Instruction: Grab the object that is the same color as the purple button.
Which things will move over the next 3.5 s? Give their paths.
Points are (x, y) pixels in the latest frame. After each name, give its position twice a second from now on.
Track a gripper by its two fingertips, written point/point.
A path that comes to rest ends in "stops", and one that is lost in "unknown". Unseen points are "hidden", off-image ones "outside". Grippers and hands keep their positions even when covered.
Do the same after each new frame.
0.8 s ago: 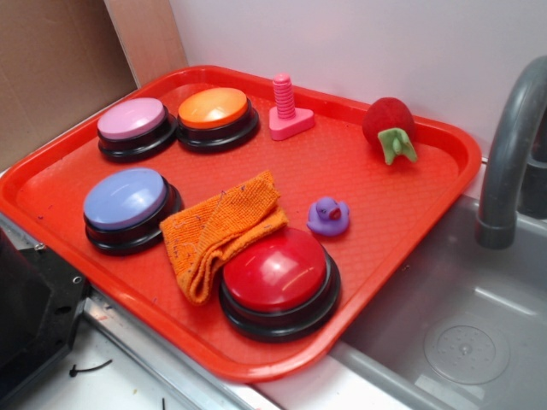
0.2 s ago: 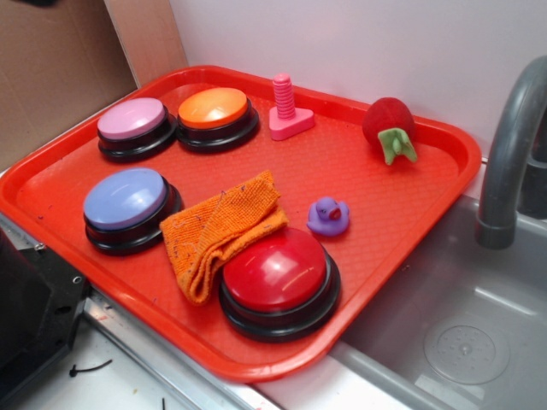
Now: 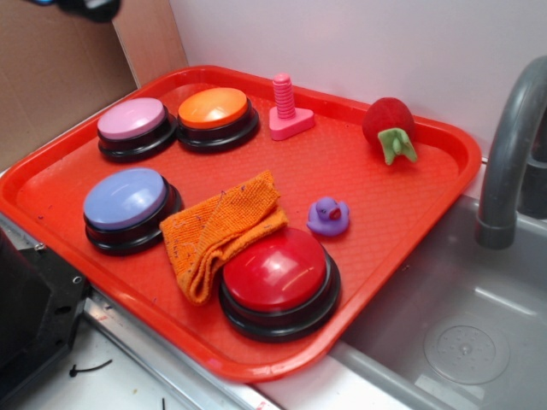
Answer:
purple rubber duck: (328, 217) (328, 217) (328, 217) (328, 217) (328, 217) (303, 165) (279, 114) (254, 62)
robot's right gripper: (65, 6)/(114, 17) (191, 52)/(248, 67) (278, 127)/(335, 153) (303, 174)/(355, 208) (297, 192)/(347, 231) (301, 211)/(338, 242) (301, 209)/(334, 237) (259, 100)/(296, 117)

